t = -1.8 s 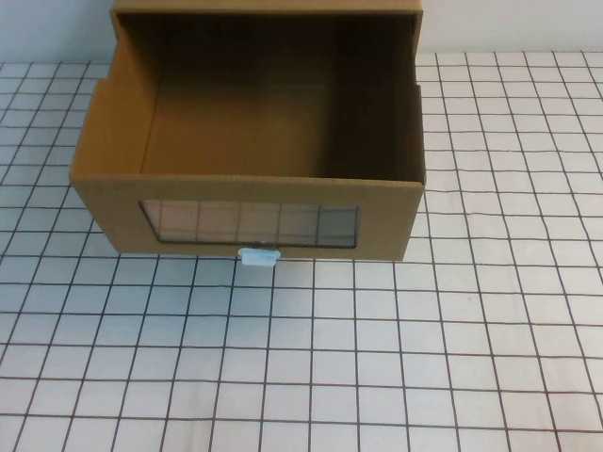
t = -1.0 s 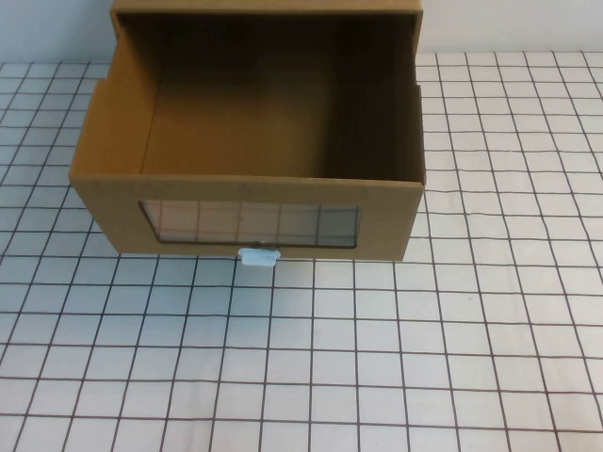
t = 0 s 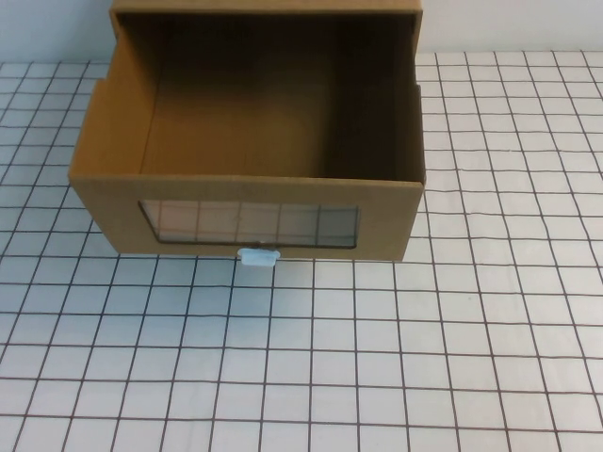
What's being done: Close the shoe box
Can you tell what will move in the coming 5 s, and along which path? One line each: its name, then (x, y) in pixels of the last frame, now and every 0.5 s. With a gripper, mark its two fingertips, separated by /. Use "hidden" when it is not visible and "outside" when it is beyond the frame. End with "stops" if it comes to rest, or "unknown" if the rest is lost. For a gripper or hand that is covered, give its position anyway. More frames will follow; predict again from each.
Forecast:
brown cardboard shoe box drawer: (254, 139) (254, 139) (254, 139) (254, 139) (254, 139) (254, 139) (254, 139) (256, 122) (263, 102) (269, 91) (269, 89)
robot's right gripper: outside outside outside (501, 129)/(501, 129) (337, 229)/(337, 229) (246, 280)/(246, 279) (159, 237)/(159, 236) (202, 181)/(202, 181) (235, 127)/(235, 127) (230, 85)/(230, 85) (218, 47)/(218, 47)

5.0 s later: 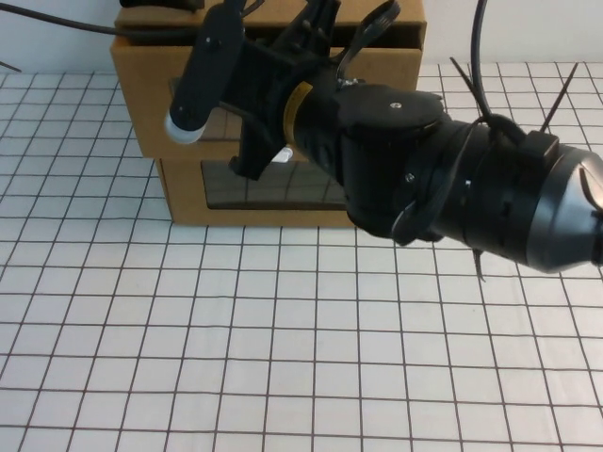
brown cardboard shoe box drawer: (269, 89) (275, 81) (276, 75) (277, 70) stops
robot's right gripper: (218, 47)/(218, 47) (234, 41)/(234, 41) (240, 26)/(240, 26) outside (340, 34)/(340, 34) outside outside outside outside outside outside

